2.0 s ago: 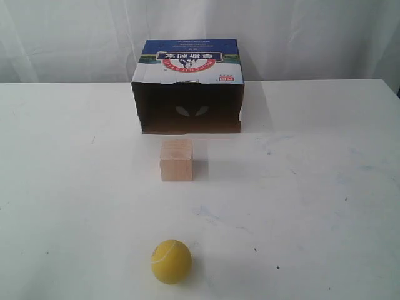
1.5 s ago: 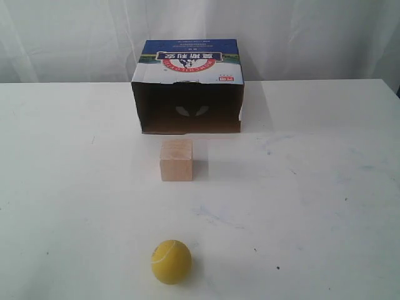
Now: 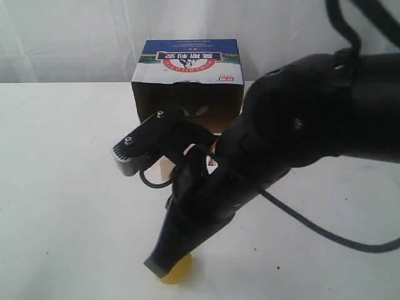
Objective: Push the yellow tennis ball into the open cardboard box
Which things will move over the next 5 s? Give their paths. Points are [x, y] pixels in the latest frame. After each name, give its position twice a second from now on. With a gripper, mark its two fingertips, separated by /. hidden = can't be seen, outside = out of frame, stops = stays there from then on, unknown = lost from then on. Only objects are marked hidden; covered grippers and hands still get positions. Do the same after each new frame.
yellow tennis ball: [171, 262] [171, 262] [171, 262] hidden [171, 262] [173, 263] [187, 258] [209, 248] [218, 244] [227, 240] [234, 238]
robot's right gripper: [172, 231]/[172, 231] [152, 266]/[152, 266] [160, 278]/[160, 278] [166, 270]/[166, 270] [141, 245]/[141, 245] [153, 263]/[153, 263] [181, 252]/[181, 252] [224, 237]/[224, 237] [236, 202]/[236, 202] [225, 216]/[225, 216] [226, 231]/[226, 231]

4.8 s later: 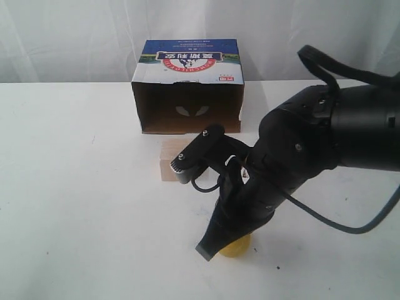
yellow tennis ball: [233, 238] [236, 238] [238, 231] [239, 215] [243, 193] [245, 171] [217, 129] [179, 92] [169, 93] [181, 101] [182, 100]
robot's right gripper: [225, 228]/[225, 228] [230, 242]/[230, 242] [244, 227]/[244, 227] [233, 195]/[233, 195] [252, 136]/[252, 136] [269, 184]/[269, 184] [234, 95]/[234, 95] [272, 110]/[272, 110] [292, 134]/[292, 134] [293, 137]/[293, 137] [302, 149]/[302, 149]

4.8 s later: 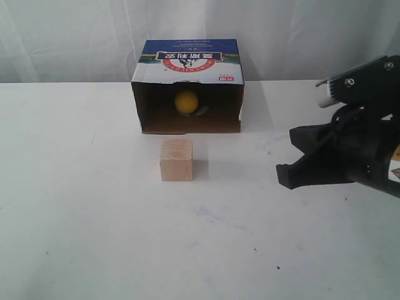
yellow tennis ball: [186, 102] [176, 97] [166, 92] [162, 85] [169, 80] [176, 81] [172, 87] [168, 93] [169, 99] [174, 99] [176, 97]
robot's right gripper: [295, 137]/[295, 137] [315, 158]/[315, 158] [334, 160]/[334, 160] [374, 184]/[374, 184] outside outside outside outside outside outside outside

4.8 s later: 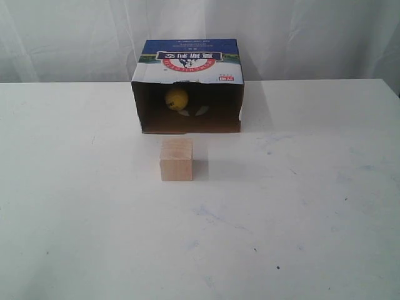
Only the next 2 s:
yellow tennis ball: [177, 99] [175, 95] [173, 91] stops

